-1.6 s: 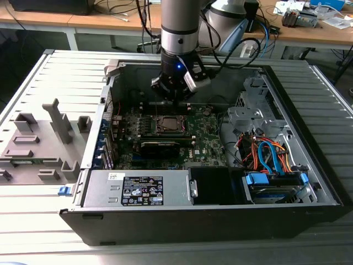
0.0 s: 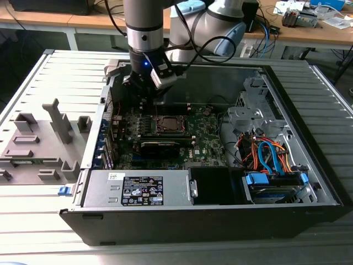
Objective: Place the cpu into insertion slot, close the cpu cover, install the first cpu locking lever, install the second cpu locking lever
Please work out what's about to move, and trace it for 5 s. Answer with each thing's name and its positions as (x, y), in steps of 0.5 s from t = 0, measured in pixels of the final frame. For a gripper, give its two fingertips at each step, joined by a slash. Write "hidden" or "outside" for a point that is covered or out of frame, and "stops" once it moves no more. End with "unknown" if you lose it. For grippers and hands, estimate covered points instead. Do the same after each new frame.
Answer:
first metal CPU locking lever: (156, 109) (160, 109) (163, 109) (167, 110) stops
gripper: (151, 108)/(150, 108) (151, 104)/(150, 104) (156, 104)/(156, 104) (162, 104)/(161, 104) (162, 106)/(161, 106) (161, 108)/(161, 108) (161, 110)/(161, 110) stops

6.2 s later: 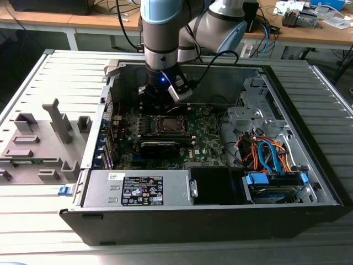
gripper: (162, 113)/(162, 113) (164, 113)/(164, 113) (169, 113)/(169, 113) (170, 114)/(170, 114) (171, 114)/(171, 114) (171, 114)/(171, 114) (169, 113)/(169, 113) (169, 112)/(169, 112) (170, 112)/(169, 112) stops

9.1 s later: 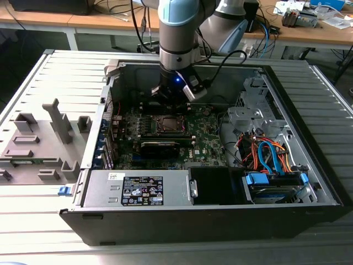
gripper: (173, 113)/(173, 113) (174, 114)/(173, 114) (174, 115)/(174, 115) (174, 113)/(174, 113) (175, 108)/(175, 108) (175, 104)/(175, 104) (175, 105)/(175, 105) (176, 109)/(175, 109) (176, 113)/(176, 113) stops

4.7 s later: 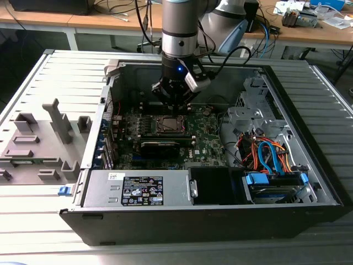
gripper: (175, 116)/(175, 116) (175, 114)/(175, 114) (175, 114)/(175, 114) (176, 115)/(176, 115) (179, 117)/(178, 117) (180, 123)/(179, 123) (180, 127)/(180, 127) stops

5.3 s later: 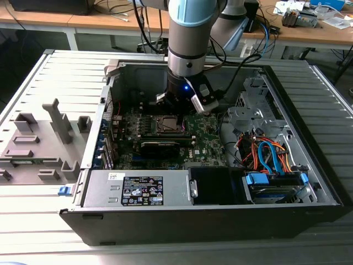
gripper: (180, 122)/(179, 122) (180, 121)/(179, 121) (180, 124)/(180, 124) (180, 126)/(180, 126) (174, 127)/(173, 127) (170, 129)/(170, 129) (164, 129)/(164, 129) (162, 130)/(161, 130) (160, 131)/(160, 131) (160, 132)/(160, 132) (159, 133)/(158, 133)

